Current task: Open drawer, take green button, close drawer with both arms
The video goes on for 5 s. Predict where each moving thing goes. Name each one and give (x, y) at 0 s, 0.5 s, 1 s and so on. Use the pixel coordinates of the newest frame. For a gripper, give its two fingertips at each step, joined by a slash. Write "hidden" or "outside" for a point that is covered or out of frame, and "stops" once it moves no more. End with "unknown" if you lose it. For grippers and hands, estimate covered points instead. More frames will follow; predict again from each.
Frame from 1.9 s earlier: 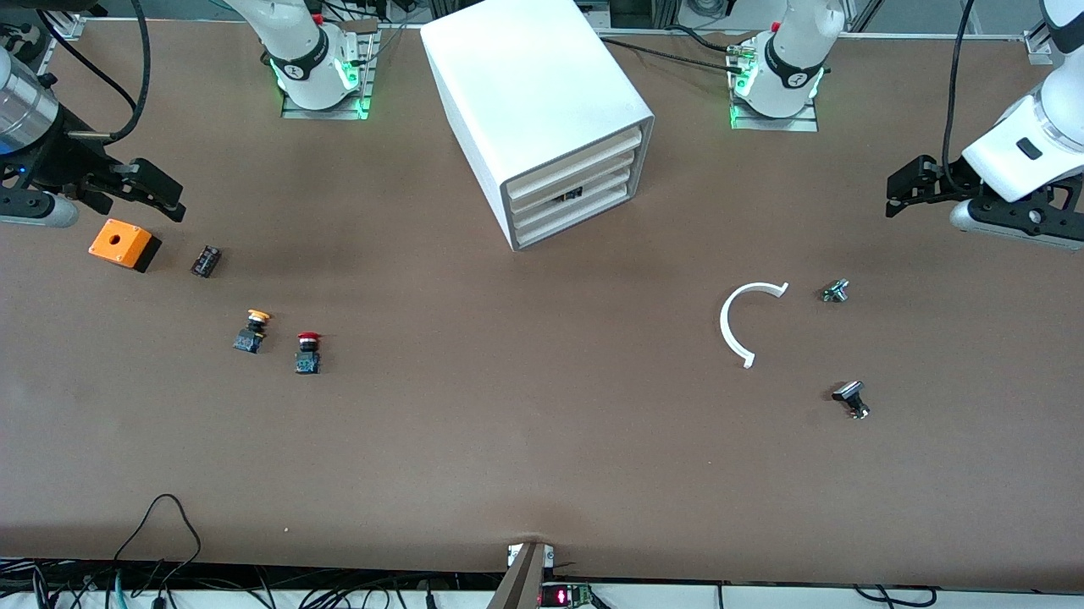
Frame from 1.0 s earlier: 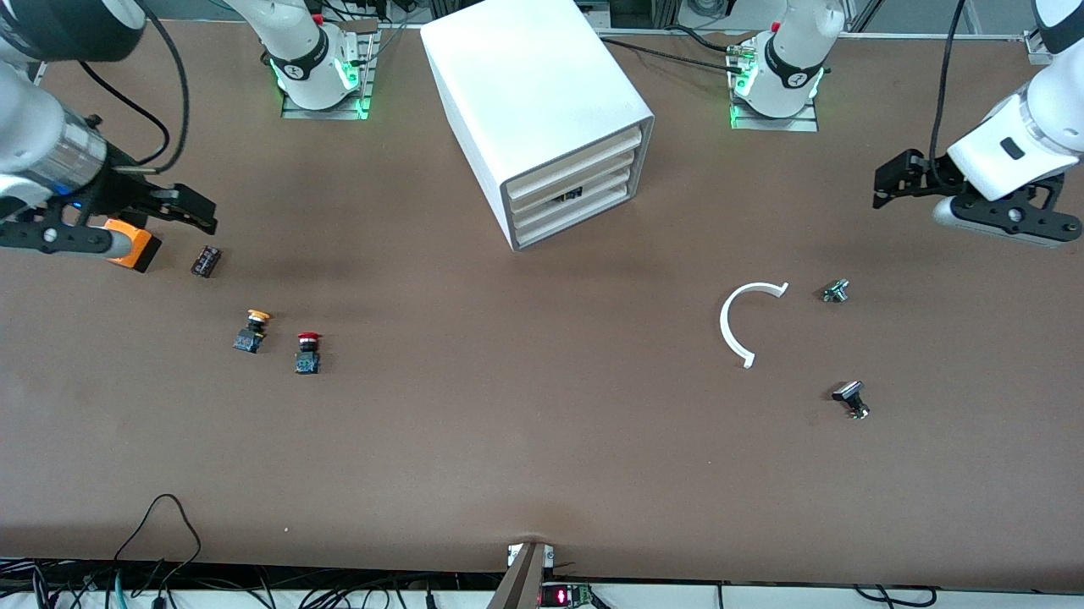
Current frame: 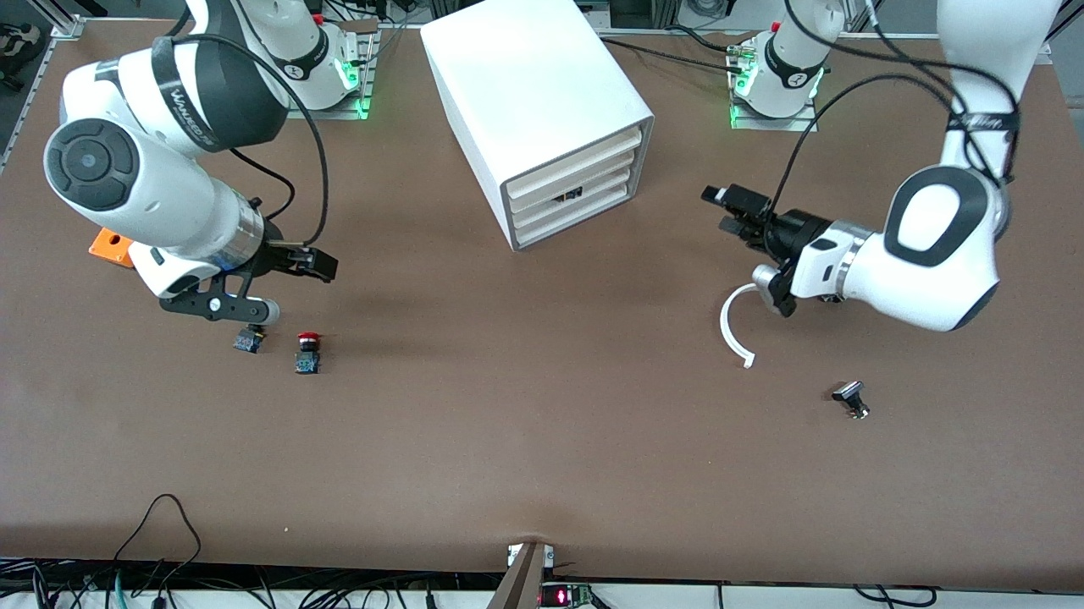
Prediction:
white bottom drawer: (550, 166) (550, 166) (550, 166) (550, 166) (550, 166) (550, 166) (559, 184) (577, 223) stops
green push button: (564, 196) (564, 196) (564, 196) (564, 196) (564, 196) (564, 196) (571, 219) (586, 260) stops
robot's left gripper: (703, 193)/(719, 221) (660, 210)/(667, 240) (628, 198)/(632, 226) (609, 186)/(611, 204) (595, 179)/(596, 192) (595, 185)/(595, 189) (605, 216)/(606, 220) (622, 257)/(623, 261) (638, 265)/(647, 284) (693, 269)/(718, 289) (718, 283)/(763, 290)
robot's right gripper: (267, 268)/(325, 276) (317, 287)/(373, 300) (368, 285)/(421, 303) (393, 279)/(444, 301) (405, 276)/(454, 301) (419, 277)/(465, 304) (441, 277)/(484, 309) (495, 270)/(530, 307) (541, 260)/(571, 298) (571, 256)/(595, 294) (580, 247)/(603, 285)

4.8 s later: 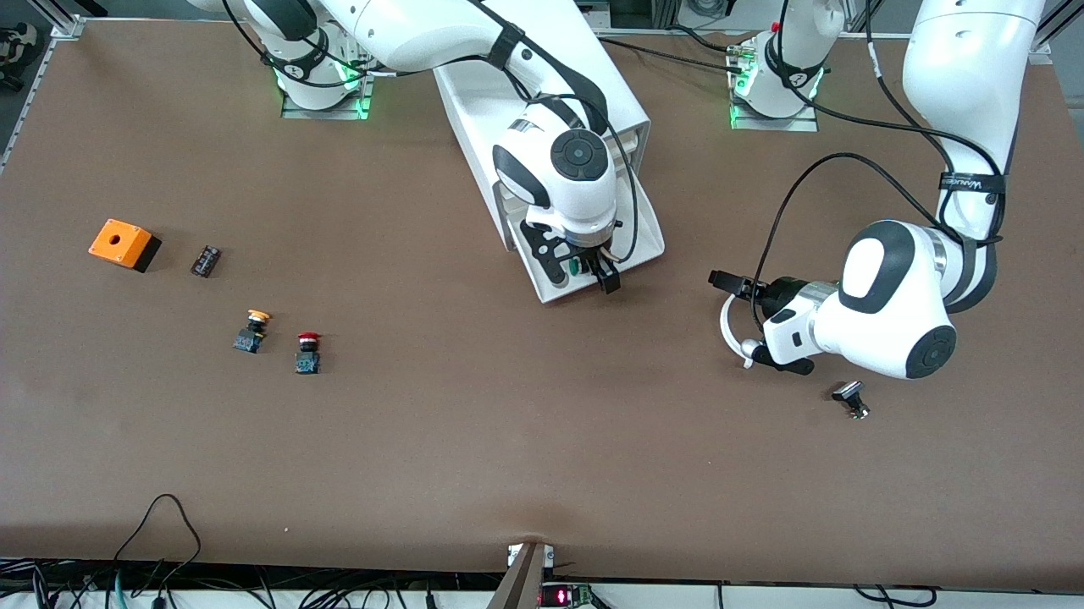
white bottom drawer: (578, 223) (578, 223) (578, 223) (578, 223) (578, 223) (578, 223) (578, 223) (577, 223) (571, 211) (559, 186) (552, 172)
green push button: (586, 261) (586, 261) (586, 261) (581, 263) (530, 278) (439, 300) (371, 323) (340, 343) (336, 354) (346, 353) (347, 352)
robot's left gripper: (712, 277)/(750, 289) (725, 294)/(778, 296) (735, 302)/(789, 302) (734, 302)/(788, 303) (721, 309)/(775, 304) (645, 324)/(692, 312) (621, 312)/(664, 298) (602, 291)/(644, 277) (592, 270)/(634, 259) (576, 250)/(618, 238) (565, 231)/(606, 219)
robot's right gripper: (580, 248)/(603, 286) (580, 248)/(602, 284) (588, 255)/(600, 274) (586, 254)/(596, 269) (533, 273)/(550, 286) (438, 288)/(462, 292) (370, 306)/(393, 307) (327, 342)/(347, 338) (331, 349)/(349, 346) (329, 354)/(359, 349) (300, 368)/(347, 359)

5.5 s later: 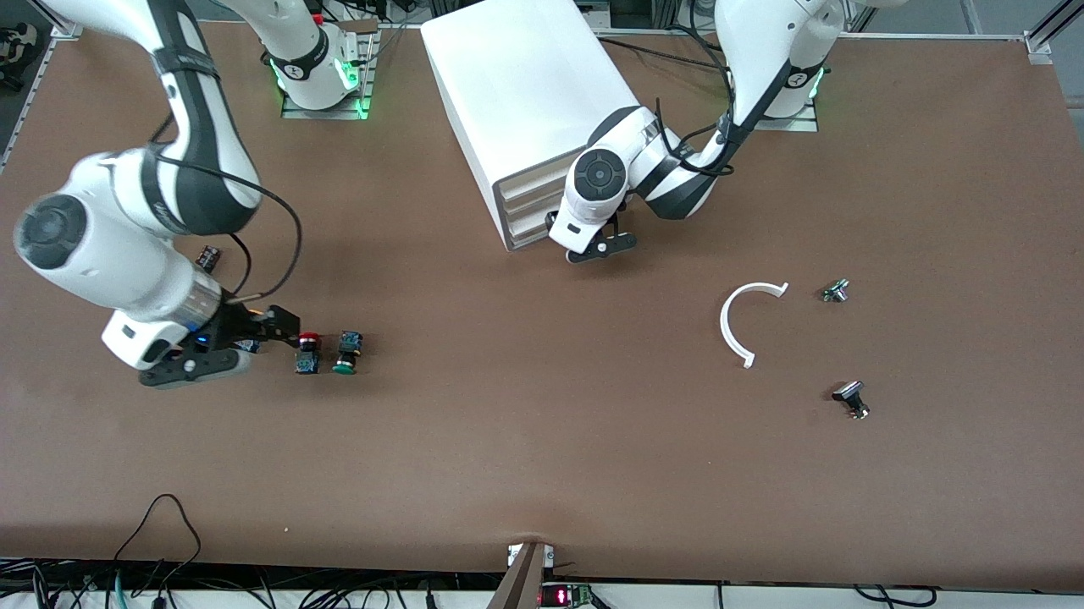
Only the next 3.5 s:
robot's left gripper: (561, 224)/(602, 212) (559, 217)/(600, 205) (567, 233)/(609, 219) (644, 258)/(693, 249) (768, 247)/(830, 251) (907, 225)/(973, 242) (895, 227)/(960, 237) (889, 218)/(957, 228)
robot's right gripper: (238, 353)/(292, 342) (156, 311)/(215, 304) (119, 267)/(183, 265) (113, 226)/(178, 229) (113, 210)/(178, 214) (101, 204)/(167, 209) (99, 194)/(166, 200) (97, 188)/(164, 194)

